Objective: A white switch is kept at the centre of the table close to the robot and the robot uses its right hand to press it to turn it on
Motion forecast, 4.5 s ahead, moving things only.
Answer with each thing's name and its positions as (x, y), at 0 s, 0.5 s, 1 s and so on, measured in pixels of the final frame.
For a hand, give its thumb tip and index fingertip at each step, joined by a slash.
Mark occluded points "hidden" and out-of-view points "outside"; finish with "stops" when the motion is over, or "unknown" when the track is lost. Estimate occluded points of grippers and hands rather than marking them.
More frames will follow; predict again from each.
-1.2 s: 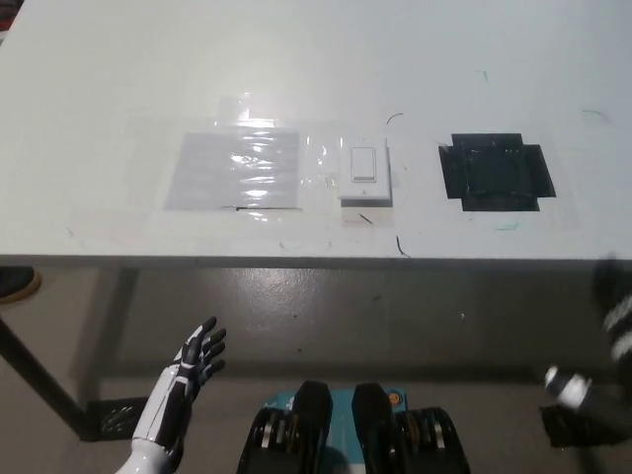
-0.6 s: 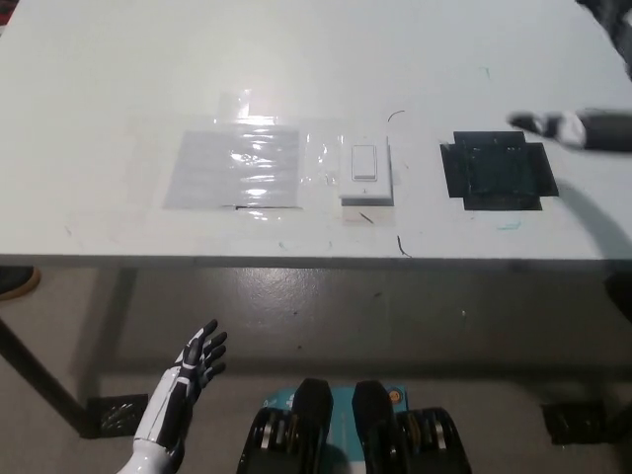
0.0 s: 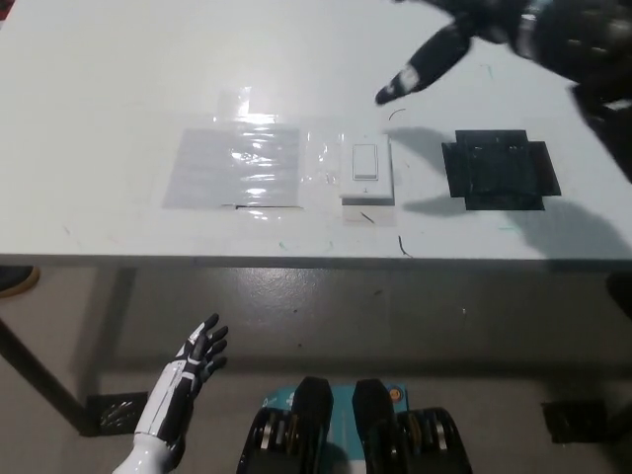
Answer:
left hand: (202, 336)/(215, 316) (207, 330)/(212, 306) (216, 330)/(213, 304) (220, 328)/(214, 302) (221, 326)/(214, 299) (221, 327)/(214, 301) (220, 344)/(212, 317) (224, 339)/(213, 309) (225, 330)/(215, 301) (224, 307)/(218, 280)
right hand: (378, 100)/(380, 0) (365, 155)/(321, 66) (378, 185)/(335, 105) (381, 213)/(339, 138) (385, 229)/(342, 157) (385, 238)/(342, 165) (382, 247)/(338, 173) (390, 117)/(362, 18) outside (575, 390)/(572, 237)

